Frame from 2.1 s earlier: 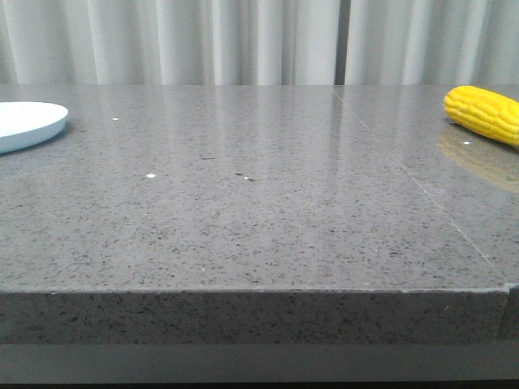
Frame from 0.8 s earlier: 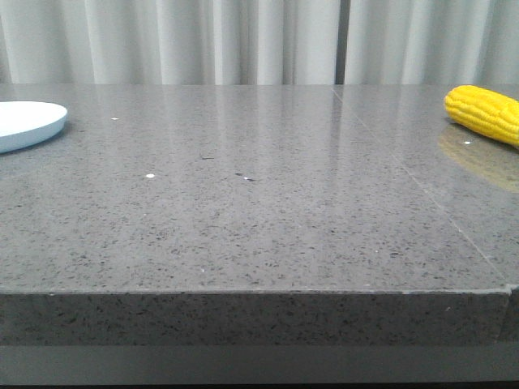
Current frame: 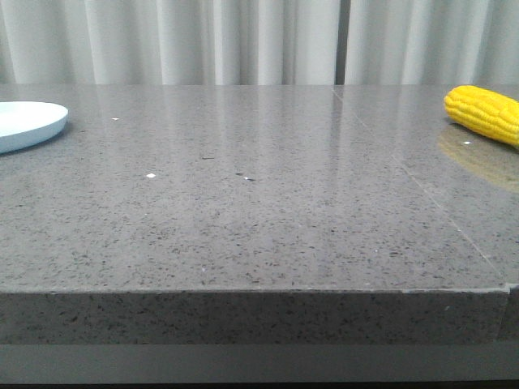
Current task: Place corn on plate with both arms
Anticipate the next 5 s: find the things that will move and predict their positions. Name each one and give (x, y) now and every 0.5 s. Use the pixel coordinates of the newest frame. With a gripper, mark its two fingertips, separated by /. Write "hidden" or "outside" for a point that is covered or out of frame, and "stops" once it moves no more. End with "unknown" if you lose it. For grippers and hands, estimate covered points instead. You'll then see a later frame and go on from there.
light blue plate: (0, 128) (0, 128) (0, 128) (0, 128) (0, 128) (0, 128) (0, 128) (0, 128) (1, 128) (69, 101) (157, 80)

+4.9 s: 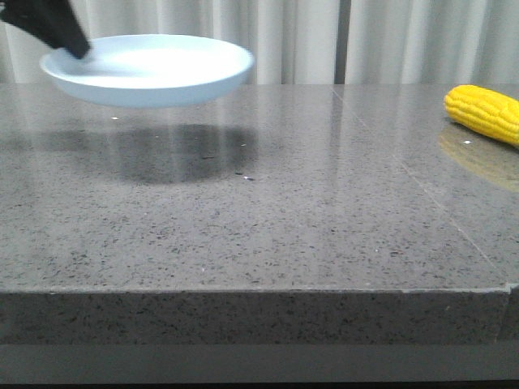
light blue plate: (148, 70) (185, 110) (223, 150) (230, 158) stops
left gripper: (75, 63)/(84, 55) (104, 93)/(128, 84) (133, 124)/(173, 112) (130, 47)/(178, 43) outside outside outside outside outside outside outside
right gripper: outside outside outside outside outside outside outside outside outside (471, 101)/(517, 93) (453, 122)/(509, 113)

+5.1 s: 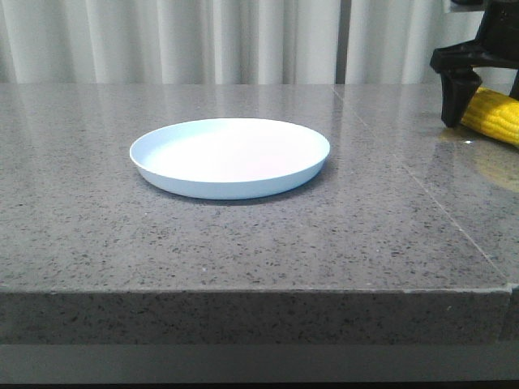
yellow corn cob: (491, 116) (485, 98) (445, 31) (322, 46) (248, 115) (235, 129) stops
right gripper: (449, 126)/(508, 117) (457, 113)/(497, 103) (406, 42)/(454, 34) (276, 53)/(330, 48) (218, 101)/(275, 99) (221, 34)/(297, 45) outside outside outside outside outside

